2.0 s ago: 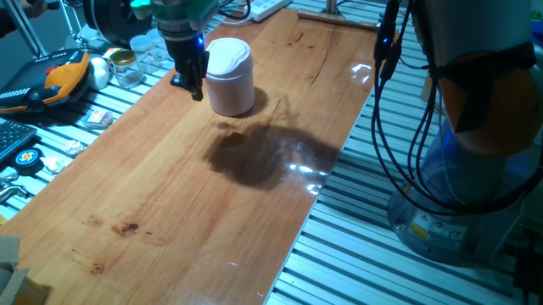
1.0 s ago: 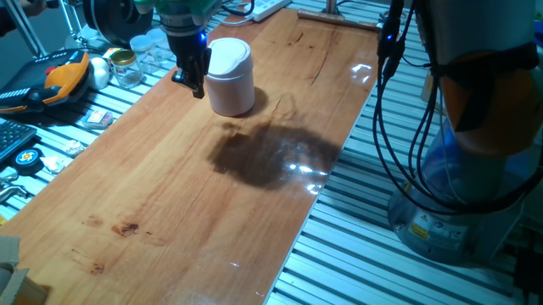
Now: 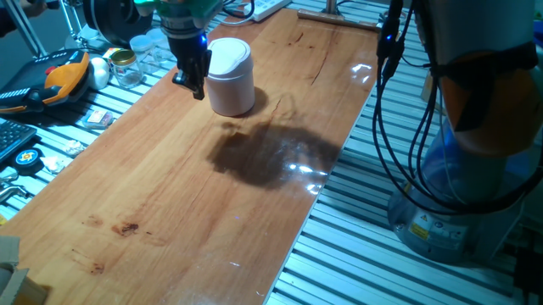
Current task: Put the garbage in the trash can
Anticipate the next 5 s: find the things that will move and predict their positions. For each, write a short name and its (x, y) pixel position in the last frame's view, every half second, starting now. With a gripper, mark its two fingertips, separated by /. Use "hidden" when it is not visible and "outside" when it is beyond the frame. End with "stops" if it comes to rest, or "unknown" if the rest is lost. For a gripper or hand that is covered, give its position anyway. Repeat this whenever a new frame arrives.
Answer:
gripper: (198, 96)/(198, 96) (198, 96)/(198, 96) (193, 96)/(193, 96) (192, 96)/(192, 96) (189, 96)/(189, 96) stops

